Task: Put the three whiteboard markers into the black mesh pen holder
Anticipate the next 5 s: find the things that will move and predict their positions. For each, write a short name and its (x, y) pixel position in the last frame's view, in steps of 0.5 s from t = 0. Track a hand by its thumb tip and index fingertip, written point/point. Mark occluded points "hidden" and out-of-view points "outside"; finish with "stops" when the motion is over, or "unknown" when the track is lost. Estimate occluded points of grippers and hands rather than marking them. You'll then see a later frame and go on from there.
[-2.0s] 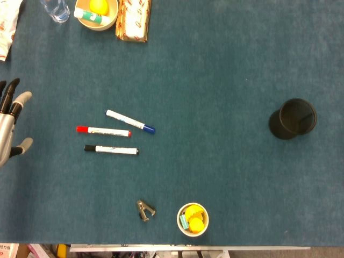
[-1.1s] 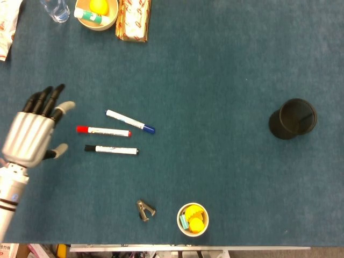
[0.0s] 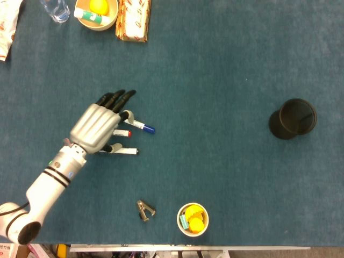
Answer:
blue whiteboard marker: (131, 121) (131, 121) (131, 121) (131, 121) (131, 121) (132, 117) (132, 117) (133, 116) (136, 116) (132, 115) (126, 113)
left robot hand: (120, 145)/(131, 121) (139, 141)/(151, 120) (140, 139)/(151, 122) (143, 136)/(153, 119) (139, 135)/(148, 120) (141, 127)/(146, 119) (140, 126)/(145, 119) (141, 126)/(146, 119) (145, 127)/(149, 119) (141, 126)/(146, 118) (135, 124)/(140, 115)
right robot hand: outside outside outside outside outside outside outside outside outside (329, 148)/(341, 92) (306, 141)/(322, 89)

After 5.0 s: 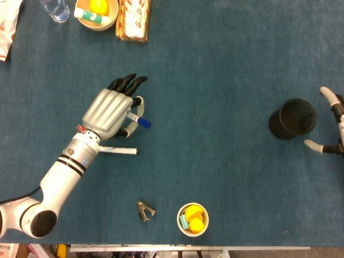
blue whiteboard marker: (126, 113) (120, 113) (115, 113) (119, 114) (143, 119) (182, 128) (210, 134) (228, 136) (230, 137) (224, 135) (216, 130)
black mesh pen holder: (293, 119) (290, 119) (278, 121) (273, 120) (262, 119) (240, 120) (225, 122) (212, 128) (205, 133) (202, 133) (200, 133)
left robot hand: (135, 124)/(140, 115) (131, 122)/(135, 114) (126, 123)/(130, 114) (130, 124)/(133, 116) (155, 130)/(159, 121) (193, 139)/(197, 129) (222, 144)/(225, 134) (239, 145)/(242, 134) (239, 143)/(242, 133) (233, 141)/(237, 131) (224, 134)/(228, 124)
right robot hand: (306, 141)/(322, 89) (282, 139)/(296, 88) (269, 140)/(279, 92) (265, 138)/(273, 95) (254, 138)/(261, 93) (234, 140)/(237, 95) (222, 144)/(223, 100) (207, 148)/(207, 106) (199, 153)/(199, 110) (197, 153)/(196, 110) (197, 153)/(195, 110)

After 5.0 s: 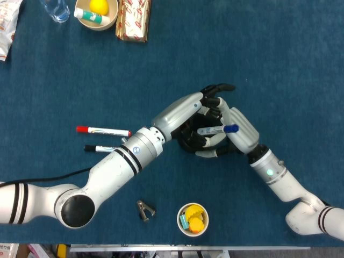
blue whiteboard marker: (216, 130) (211, 134) (230, 126) (256, 123) (280, 117) (287, 117) (290, 117) (289, 119) stops
black mesh pen holder: (200, 133) (203, 132) (226, 124) (252, 115) (277, 108) (285, 107) (287, 107) (286, 109) (288, 109) stops
left robot hand: (224, 134)/(228, 124) (221, 133)/(235, 103) (192, 124)/(204, 99) (142, 111)/(148, 92) (113, 120)/(119, 105) (109, 132)/(116, 117) (113, 135)/(120, 121) (113, 139)/(121, 125) (114, 136)/(120, 124) (113, 136)/(117, 128) (114, 135)/(117, 128)
right robot hand: (197, 153)/(195, 110) (200, 153)/(193, 108) (224, 144)/(214, 99) (248, 137)/(242, 89) (272, 130)/(270, 79) (278, 128)/(278, 78) (280, 129)/(281, 78) (279, 130)/(280, 80) (281, 131)/(282, 81) stops

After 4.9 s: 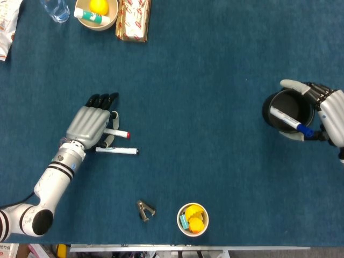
blue whiteboard marker: (290, 121) (290, 122) (276, 132) (257, 136) (246, 133) (230, 136) (217, 138) (207, 140) (209, 140) (215, 136) (239, 127)
red whiteboard marker: (103, 130) (107, 126) (121, 118) (150, 120) (178, 129) (204, 137) (214, 141) (220, 145) (221, 145) (211, 142) (235, 132)
black mesh pen holder: (288, 111) (287, 112) (274, 122) (253, 128) (239, 130) (224, 134) (210, 137) (201, 140) (199, 140) (206, 137) (231, 126)
left robot hand: (112, 136)/(116, 128) (118, 132)/(121, 124) (133, 125)/(136, 117) (160, 128)/(165, 118) (186, 138)/(192, 127) (208, 144)/(213, 133) (220, 148)/(225, 137) (227, 151)/(232, 140) (227, 150)/(234, 139) (212, 142)/(226, 107) (167, 117)/(177, 83)
right robot hand: (280, 132)/(282, 83) (279, 133)/(281, 84) (268, 143)/(266, 96) (248, 149)/(245, 103) (235, 151)/(232, 105) (219, 154)/(215, 109) (206, 158)/(202, 113) (199, 160)/(195, 116) (197, 159)/(193, 115) (204, 157)/(199, 113) (228, 147)/(221, 102)

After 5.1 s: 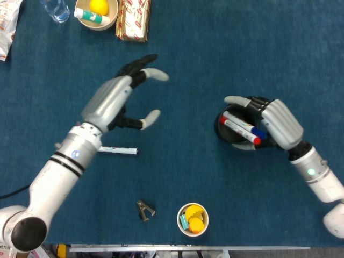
blue whiteboard marker: (244, 125) (269, 117) (286, 109) (287, 110) (287, 111) (286, 112) (288, 113) (288, 114) (287, 114) (275, 120) (264, 126)
red whiteboard marker: (240, 130) (264, 122) (281, 113) (281, 114) (281, 115) (281, 116) (283, 117) (283, 117) (282, 119) (270, 124) (260, 130)
black whiteboard marker: (112, 150) (112, 150) (112, 150) (112, 150) (112, 150) (112, 150) (112, 150) (112, 147) (118, 146) (126, 133) (137, 124)
black mesh pen holder: (236, 124) (263, 112) (281, 103) (282, 104) (281, 105) (281, 106) (283, 106) (283, 108) (282, 109) (270, 114) (260, 120)
left robot hand: (159, 112)/(167, 78) (123, 132)/(134, 107) (120, 150)/(132, 131) (126, 154)/(134, 140) (127, 155)/(134, 142) (127, 157)/(134, 145) (130, 156)/(135, 148) (130, 155)/(134, 147) (137, 154)/(140, 147) (146, 143)/(149, 134) (157, 132)/(161, 123)
right robot hand: (233, 145)/(226, 99) (259, 134)/(254, 84) (276, 126)/(274, 73) (275, 126)/(275, 74) (274, 127)/(274, 75) (273, 127)/(274, 77) (275, 128)/(276, 77) (275, 129)/(277, 78) (273, 130)/(276, 79) (263, 135)/(263, 87) (254, 142)/(253, 94)

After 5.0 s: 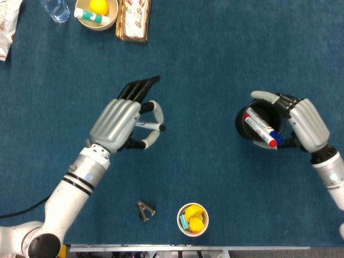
blue whiteboard marker: (264, 126) (246, 134) (234, 134) (228, 133) (222, 134) (218, 133) (222, 131) (235, 128) (243, 130) (247, 135) (248, 132)
red whiteboard marker: (260, 130) (242, 138) (230, 138) (224, 138) (218, 143) (214, 145) (220, 137) (230, 133) (237, 135) (242, 139) (244, 137)
black whiteboard marker: (137, 124) (167, 118) (194, 126) (214, 134) (226, 140) (221, 141) (216, 143) (225, 139) (232, 139) (237, 142) (240, 141)
black mesh pen holder: (260, 120) (241, 130) (228, 131) (221, 132) (215, 136) (211, 136) (214, 135) (226, 131) (235, 132) (241, 135) (240, 133)
left robot hand: (157, 132)/(161, 123) (186, 128)/(190, 118) (211, 136)/(216, 126) (229, 144)/(234, 134) (239, 149)/(244, 139) (235, 148)/(243, 129) (225, 142)/(241, 89) (195, 124)/(207, 70) (157, 115)/(164, 63) (144, 112)/(150, 62) (136, 111)/(142, 62)
right robot hand: (254, 142)/(253, 94) (236, 150)/(232, 104) (224, 152)/(220, 106) (217, 152)/(212, 107) (208, 157)/(205, 111) (204, 158)/(201, 112) (208, 157)/(203, 110) (222, 151)/(213, 106) (231, 151)/(223, 108) (239, 154)/(232, 103) (250, 153)/(240, 101)

